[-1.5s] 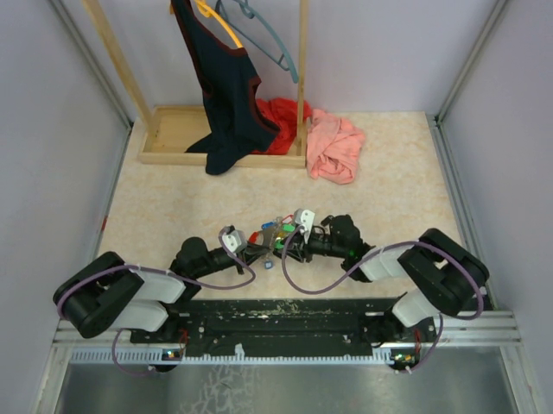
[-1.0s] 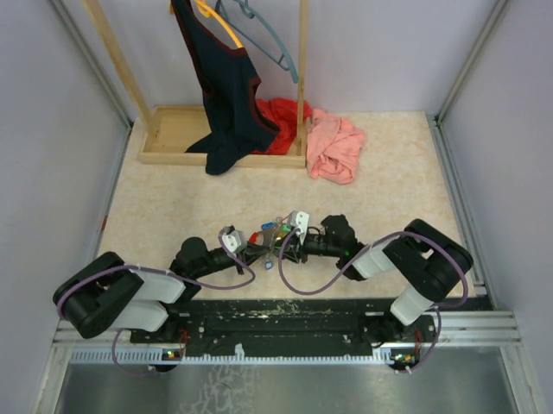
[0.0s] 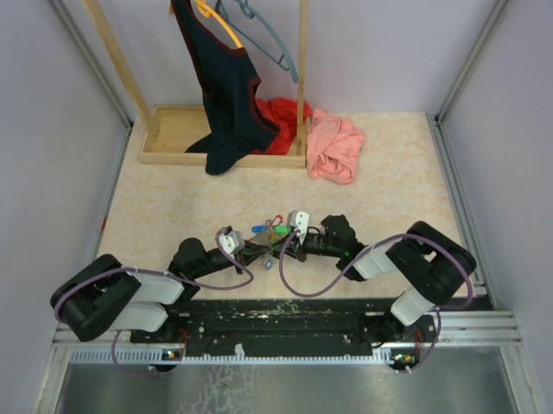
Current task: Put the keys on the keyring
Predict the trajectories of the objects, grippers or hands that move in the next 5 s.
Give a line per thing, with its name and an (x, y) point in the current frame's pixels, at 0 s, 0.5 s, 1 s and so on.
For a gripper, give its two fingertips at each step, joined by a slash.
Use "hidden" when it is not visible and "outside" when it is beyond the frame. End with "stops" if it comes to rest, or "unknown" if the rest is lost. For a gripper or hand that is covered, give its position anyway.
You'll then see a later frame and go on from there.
robot's left gripper: (270, 248)/(270, 248) (269, 248)/(269, 248) (269, 248)/(269, 248) (270, 249)/(270, 249) (264, 241)/(265, 243) (263, 238)/(266, 245) (266, 244)/(269, 250) (268, 247)/(269, 248) (272, 246)/(272, 246) (275, 250)/(275, 250) (274, 255)/(274, 255)

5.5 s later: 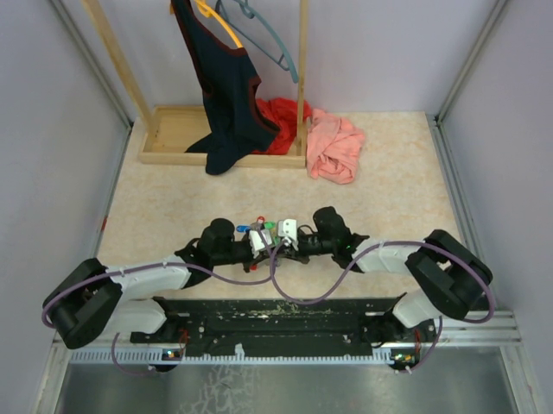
robot's left gripper: (275, 254)/(275, 254) (262, 247)/(263, 249) (265, 247)/(266, 250) (267, 250)/(268, 251) (268, 251)/(268, 251) (272, 252)/(272, 252) (274, 256)/(274, 256) (274, 256)/(274, 256) (274, 257)/(274, 257) (272, 252)/(273, 254) (271, 251)/(272, 253)

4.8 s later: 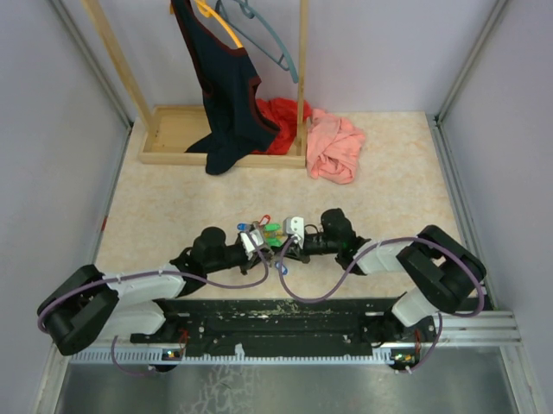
robot's right gripper: (274, 253)/(274, 252) (273, 252)/(273, 251) (275, 251)/(275, 251) (275, 252)/(275, 251) (277, 250)/(278, 243) (296, 235)/(302, 229) (313, 223)/(319, 220) (318, 231)/(331, 225) (319, 237)/(333, 233) (297, 231)/(312, 225) (311, 219)/(325, 214)

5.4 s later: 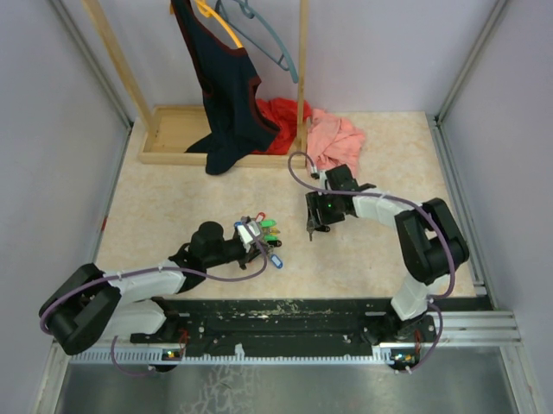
silver key with black tag: (318, 229) (315, 232) (315, 232) (315, 232) (315, 232) (315, 232) (315, 233) (314, 232) (303, 224) (292, 230) (281, 237)
robot's right gripper: (308, 227)/(321, 223) (310, 221)/(330, 215) (312, 218)/(337, 210) (316, 216)/(334, 209) (309, 219)/(320, 213) (311, 228)/(316, 224) (312, 229)/(315, 227) (312, 226)/(313, 226) (301, 222)/(301, 221) (289, 225)/(289, 225) (281, 236)/(281, 236)

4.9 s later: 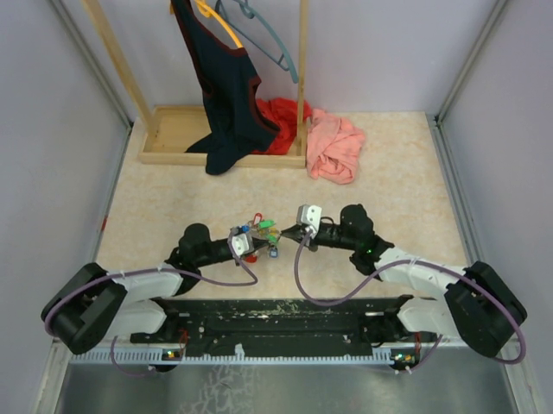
silver key with black tag: (281, 235) (282, 242) (279, 245) stops
robot's right gripper: (280, 233)/(280, 232) (281, 238)/(281, 238) (278, 242)/(278, 241) stops

